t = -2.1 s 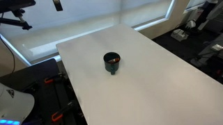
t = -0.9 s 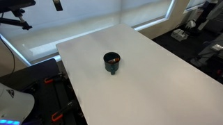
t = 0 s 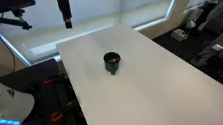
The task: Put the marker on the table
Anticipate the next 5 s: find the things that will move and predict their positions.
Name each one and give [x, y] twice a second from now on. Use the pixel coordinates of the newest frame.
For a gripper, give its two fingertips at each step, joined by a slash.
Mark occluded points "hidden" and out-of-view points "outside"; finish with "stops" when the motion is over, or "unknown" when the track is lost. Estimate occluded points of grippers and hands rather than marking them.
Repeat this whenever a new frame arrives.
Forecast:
gripper: [70, 28]/[66, 21] [71, 31]/[69, 24] [83, 43]/[80, 34] [84, 46]/[82, 36] [99, 49]/[96, 39] [100, 50]/[97, 39] [115, 52]/[109, 41] [117, 52]/[110, 43] [118, 53]/[110, 43] [120, 54]/[113, 44] [120, 55]/[112, 46]

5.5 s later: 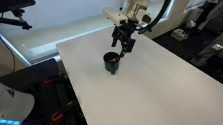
gripper: [121, 57]/[114, 47] [123, 56]/[115, 47] [120, 56]/[112, 47] [120, 58]/[113, 48] [119, 62]/[112, 52] [119, 62]/[112, 52] [120, 65]/[113, 55] [122, 66]/[116, 56] [120, 66]/[116, 60] stops

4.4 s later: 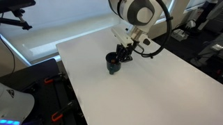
gripper: [118, 65]/[117, 63] [119, 66]/[116, 62] [121, 66]/[116, 58] [122, 66]/[115, 56] [121, 67]/[115, 57] [121, 67]/[115, 57] [121, 67]/[115, 57] [121, 67]/[115, 57] [118, 66]/[111, 56] stops

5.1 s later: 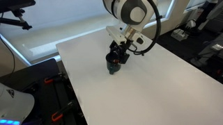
gripper: [116, 66]/[110, 57] [116, 67]/[110, 58] [115, 68]/[109, 58] [116, 68]/[109, 58] [119, 65]/[113, 55] [119, 64]/[113, 54] [116, 67]/[110, 57] [117, 67]/[111, 57] [119, 66]/[113, 57] [117, 66]/[113, 60] [115, 65]/[114, 63]

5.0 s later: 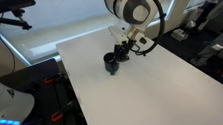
gripper: [115, 65]/[114, 63] [116, 66]/[113, 62] [117, 68]/[113, 60] [121, 68]/[114, 58] [123, 68]/[117, 59] [121, 68]/[118, 62] [123, 67]/[117, 58] [119, 63]/[114, 54] [117, 63]/[113, 54] stops

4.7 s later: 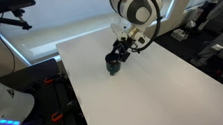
red and white marker: [113, 62] [113, 61] [113, 60] [112, 61] [114, 61] [116, 60] [114, 62] [109, 70] [105, 80] [102, 85] [102, 88]
dark green mug: [113, 63] [112, 62] [112, 61] [110, 65] [111, 66] [111, 67] [111, 67] [111, 67] [111, 67] [111, 67] hidden
gripper: [116, 64]/[112, 55] [115, 64]/[112, 58] [115, 62]/[114, 59] [115, 62]/[114, 60] [116, 62]/[115, 60] [120, 58]/[119, 56] [119, 58]/[118, 55] [112, 71]/[112, 68] [106, 83]/[106, 80] [106, 86]/[106, 83] [105, 89]/[105, 82]

